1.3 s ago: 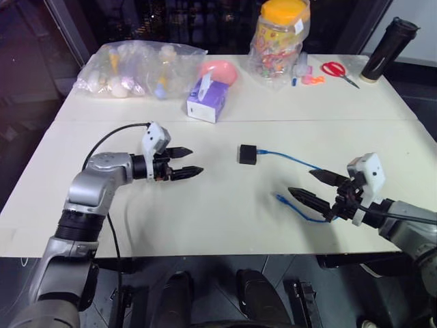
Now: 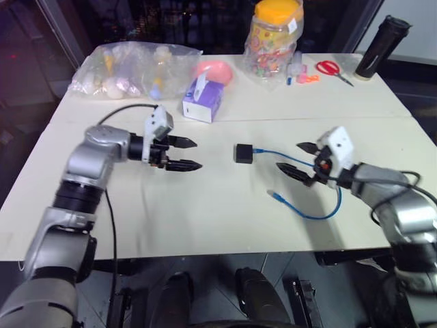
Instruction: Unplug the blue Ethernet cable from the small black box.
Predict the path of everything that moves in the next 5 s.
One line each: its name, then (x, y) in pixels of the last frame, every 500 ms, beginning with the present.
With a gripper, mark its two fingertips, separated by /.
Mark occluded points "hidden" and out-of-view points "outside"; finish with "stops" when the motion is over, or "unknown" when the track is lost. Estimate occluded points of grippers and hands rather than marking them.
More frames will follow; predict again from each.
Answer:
small black box: (244, 154) (245, 136) (246, 115) (247, 99) (247, 98) (245, 97) (244, 95) (249, 98) (251, 100) (254, 106) (258, 116)
blue Ethernet cable: (305, 183) (304, 172) (302, 159) (302, 150) (303, 148) (299, 145) (307, 143) (315, 146) (320, 151) (322, 165) (322, 185)
left gripper: (198, 145)/(203, 166) (198, 128)/(203, 146) (202, 114)/(210, 127) (228, 105)/(235, 113) (243, 101)/(248, 106) (241, 98)/(245, 100) (243, 97)/(246, 96) (248, 100)/(252, 98) (251, 101)/(254, 100) (253, 107)/(257, 107) (258, 116)/(262, 120)
right gripper: (276, 163)/(296, 144) (266, 138)/(278, 125) (264, 114)/(269, 107) (265, 98)/(267, 93) (265, 97)/(267, 91) (277, 97)/(290, 89) (280, 89)/(291, 88) (270, 84)/(273, 89) (267, 84)/(269, 89) (278, 101)/(281, 105) (295, 129)/(298, 131)

